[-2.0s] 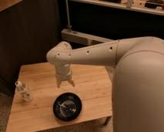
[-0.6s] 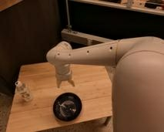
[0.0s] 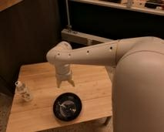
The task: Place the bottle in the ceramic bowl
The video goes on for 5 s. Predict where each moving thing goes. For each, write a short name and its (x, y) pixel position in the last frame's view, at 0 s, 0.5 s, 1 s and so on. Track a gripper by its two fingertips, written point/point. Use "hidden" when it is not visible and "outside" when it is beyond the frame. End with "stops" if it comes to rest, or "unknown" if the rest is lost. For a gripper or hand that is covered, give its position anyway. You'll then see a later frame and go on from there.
robot's right gripper: (58, 86)/(74, 84) (58, 86)/(74, 84) (58, 86)/(74, 84) (58, 85)/(74, 84) (46, 76)/(63, 73) (24, 67)/(43, 61) (3, 67)/(23, 58) (2, 74)/(21, 63) (3, 81)/(22, 70) (1, 84)/(19, 73) (0, 86)/(18, 75)

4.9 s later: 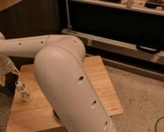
clear plastic bottle: (24, 92) (24, 92) (24, 92) (24, 92) (24, 92) (24, 92) (24, 92) (24, 92) (24, 93) (26, 91) (41, 80)
robot's right gripper: outside/(18, 75) (4, 89)/(22, 78) (8, 87)/(25, 77) (6, 87)/(24, 77) (7, 87)/(24, 77) (7, 87)/(25, 78) (7, 87)/(24, 78) (10, 87)/(21, 80) (14, 85)/(15, 84) (18, 82)/(19, 81) (36, 70)/(38, 69)

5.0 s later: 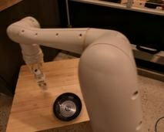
clear plastic bottle: (41, 80) (54, 80) (64, 83) (66, 88) (65, 91) (63, 91) (62, 92) (62, 93) (64, 98) (64, 100) (64, 102)
robot's right gripper: (36, 70)/(38, 69) (55, 68)/(56, 68) (64, 71)/(65, 71) (67, 76)/(69, 76) (65, 79)/(67, 79) (62, 79)/(64, 79) (60, 79)/(61, 78) (61, 81)/(62, 81) (63, 86)/(64, 85) (61, 90)/(62, 89) (56, 95)/(68, 87)

